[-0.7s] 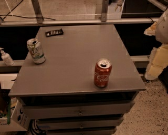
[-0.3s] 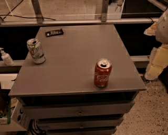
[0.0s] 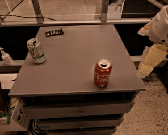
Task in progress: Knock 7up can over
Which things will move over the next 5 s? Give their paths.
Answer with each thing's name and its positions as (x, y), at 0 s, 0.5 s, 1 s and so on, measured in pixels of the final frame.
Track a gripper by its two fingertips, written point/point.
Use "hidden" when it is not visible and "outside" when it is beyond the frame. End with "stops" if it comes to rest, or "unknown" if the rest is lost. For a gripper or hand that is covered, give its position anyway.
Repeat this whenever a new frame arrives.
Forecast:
robot gripper: (140, 75)/(139, 32) (120, 66)/(121, 27) (102, 63)/(106, 27) (86, 63)/(92, 29) (70, 64)/(77, 32) (70, 63)/(78, 32) (63, 60)/(74, 32) (52, 57)/(65, 30) (42, 57)/(56, 32) (34, 58)/(49, 35) (29, 60)/(44, 37)

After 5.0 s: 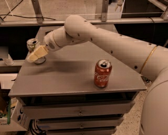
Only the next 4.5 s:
silver and green 7up can: (36, 51) (39, 49) (41, 48) (47, 45) (59, 42) (66, 45) (71, 48) (75, 51) (76, 51) (77, 51)
robot gripper: (29, 60)/(44, 37) (32, 56)/(43, 39) (36, 52)/(42, 40) (42, 48)/(46, 40) (56, 46)/(59, 38) (64, 50)/(67, 41) (71, 54)/(72, 44) (75, 57)/(75, 46) (77, 57)/(77, 47) (78, 57)/(78, 47)

